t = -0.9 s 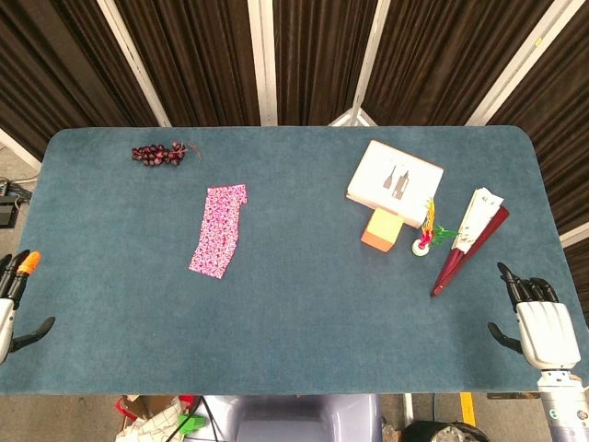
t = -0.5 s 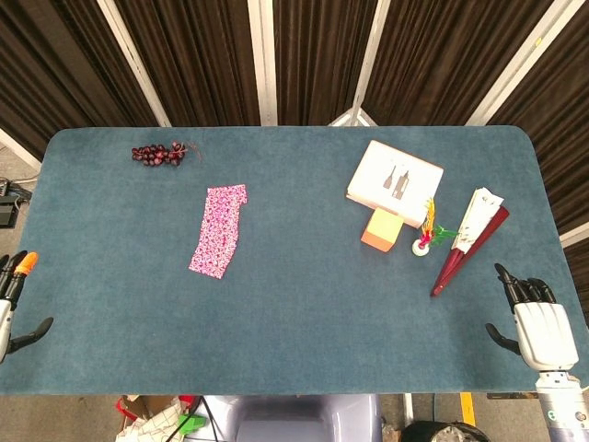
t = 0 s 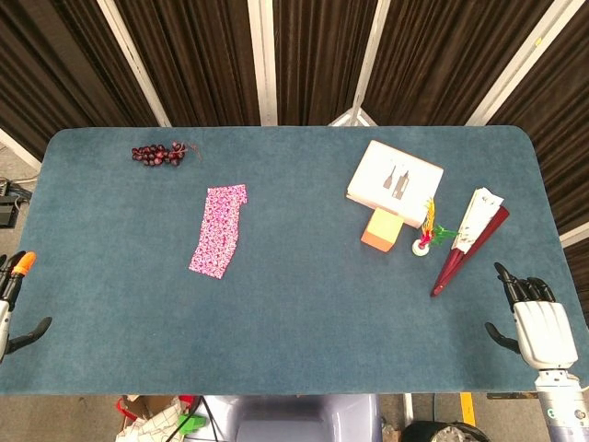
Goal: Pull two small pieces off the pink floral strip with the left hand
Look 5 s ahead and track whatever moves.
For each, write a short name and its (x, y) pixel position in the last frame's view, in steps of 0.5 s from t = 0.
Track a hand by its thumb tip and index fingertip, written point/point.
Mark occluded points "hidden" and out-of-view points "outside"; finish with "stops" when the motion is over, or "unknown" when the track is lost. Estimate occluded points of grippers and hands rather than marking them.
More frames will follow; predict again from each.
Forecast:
pink floral card: (208, 262) (208, 262) (208, 262) (208, 262) (208, 262) (208, 262) (208, 262) (207, 264) (200, 279) (190, 293) (185, 297)
left robot hand: (50, 320)/(32, 254) (66, 321)/(59, 261) (107, 304)/(118, 252) (137, 288)/(158, 252) (177, 285)/(195, 256) (185, 280)/(200, 253) (189, 283)/(202, 258) (187, 289)/(201, 263) (179, 303)/(194, 277) (168, 316)/(184, 290) (168, 307)/(185, 280)

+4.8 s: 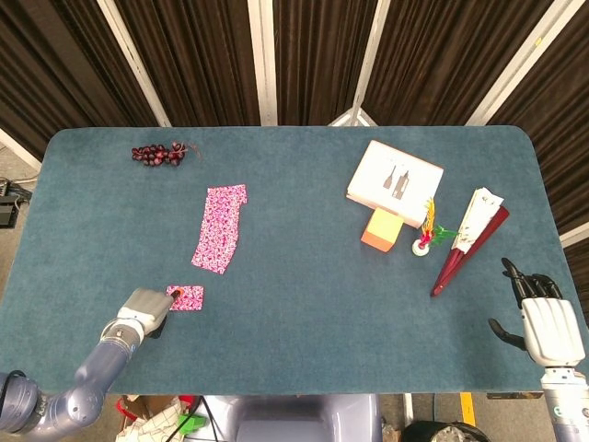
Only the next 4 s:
pink floral card: (211, 258) (211, 258) (211, 258) (211, 257) (202, 257) (187, 257) (165, 253) (163, 257) (163, 259)
left robot hand: (164, 317)/(180, 292) (174, 291)/(192, 263) (187, 284)/(203, 255) (191, 285)/(206, 259) (182, 286)/(196, 260) (168, 288)/(181, 261) (146, 285)/(158, 257) (148, 284)/(161, 255) (141, 291)/(156, 249)

